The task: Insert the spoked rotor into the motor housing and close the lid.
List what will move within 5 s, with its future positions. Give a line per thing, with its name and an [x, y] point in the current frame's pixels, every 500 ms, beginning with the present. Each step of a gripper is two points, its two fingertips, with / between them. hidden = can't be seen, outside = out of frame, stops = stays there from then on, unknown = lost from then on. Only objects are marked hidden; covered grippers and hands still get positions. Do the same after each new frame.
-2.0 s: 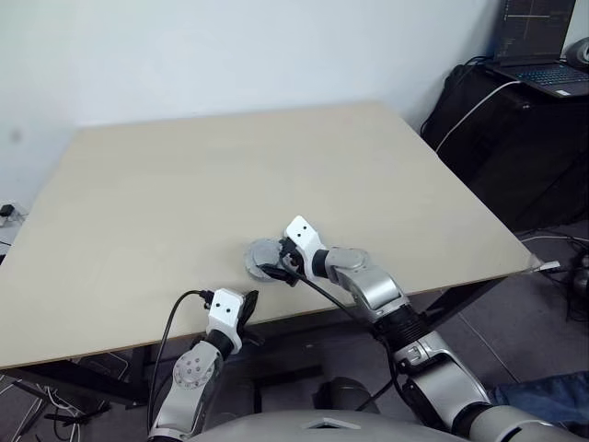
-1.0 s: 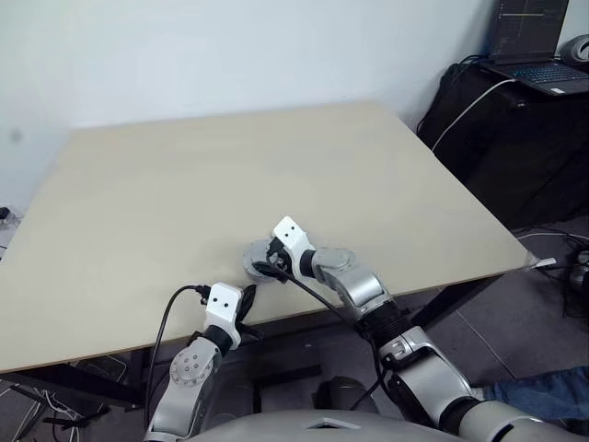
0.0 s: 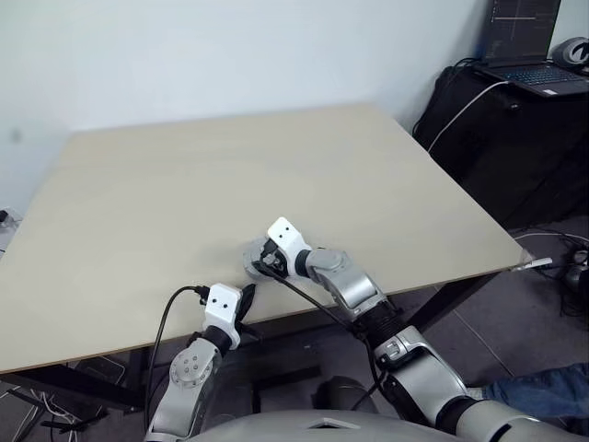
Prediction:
left gripper: [250, 285]/[255, 285] [248, 279]/[253, 279] [234, 254]/[238, 255] [233, 233]/[236, 237] [260, 251]/[261, 256] [265, 244]/[267, 250] [268, 248]/[270, 252] [269, 249]/[271, 253] [267, 251]/[269, 254] [261, 251]/[262, 255] [255, 253]/[256, 257]
right gripper: [251, 262]/[269, 241] [251, 263]/[269, 242] [251, 263]/[269, 241] [251, 263]/[268, 242] [252, 264]/[269, 242] [252, 264]/[269, 242] [256, 267]/[277, 244] [287, 250]/[313, 241] [286, 243]/[298, 254] [274, 249]/[292, 263] [267, 249]/[284, 267]

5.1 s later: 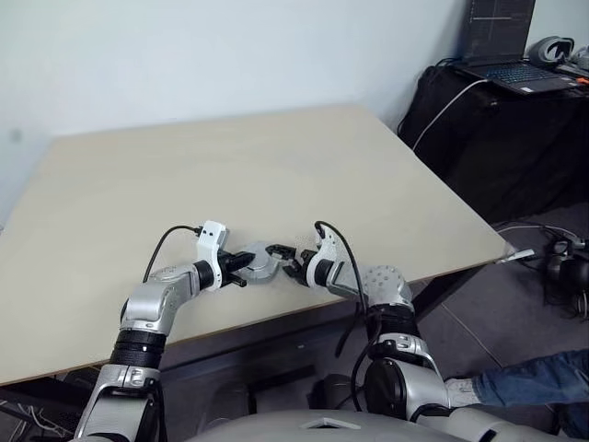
grey round motor housing with lid: [259, 262] [257, 261] [257, 260] [258, 262] [259, 261] [259, 260] [253, 262] [247, 265] [240, 265] [237, 252] [231, 239]
left gripper: [254, 253]/[255, 257] [250, 252]/[251, 256] [247, 249]/[248, 253] [249, 251]/[250, 254] [240, 249]/[241, 252] [221, 244]/[224, 249] [226, 247]/[229, 259] [232, 250]/[234, 269] [236, 250]/[238, 273] [235, 242]/[236, 264] [229, 233]/[231, 253]
right gripper: [266, 249]/[283, 267] [259, 253]/[273, 272] [260, 253]/[271, 270] [262, 259]/[273, 272] [267, 258]/[275, 270] [270, 257]/[275, 267] [267, 259]/[272, 269] [263, 261]/[269, 271] [262, 263]/[267, 273] [268, 260]/[274, 270] [286, 261]/[315, 253]

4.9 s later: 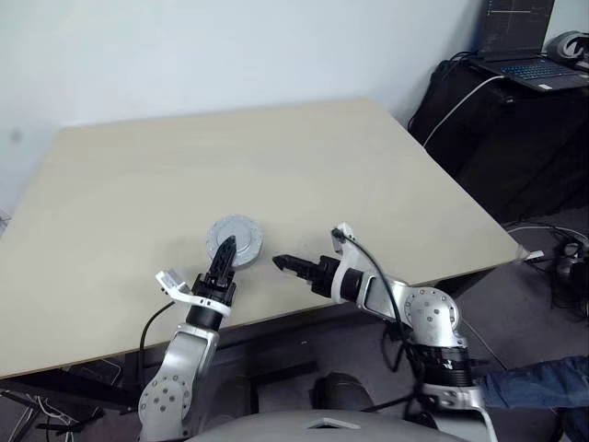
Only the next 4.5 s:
grey round motor housing with lid: [235, 242] [218, 235] [202, 230] [188, 231] [200, 229] stops
left gripper: [234, 236]/[235, 256] [220, 226]/[219, 245] [209, 218]/[204, 235] [204, 226]/[184, 234] [155, 298]/[202, 281] [165, 253]/[210, 250] [170, 256]/[214, 252] stops
right gripper: [272, 258]/[279, 267] [284, 260]/[313, 249] [282, 260]/[311, 244] [281, 262]/[309, 243] [285, 256]/[315, 241] [302, 240]/[334, 228] [304, 241]/[337, 229] [311, 240]/[346, 231] [318, 241]/[353, 236] [319, 241]/[353, 236]

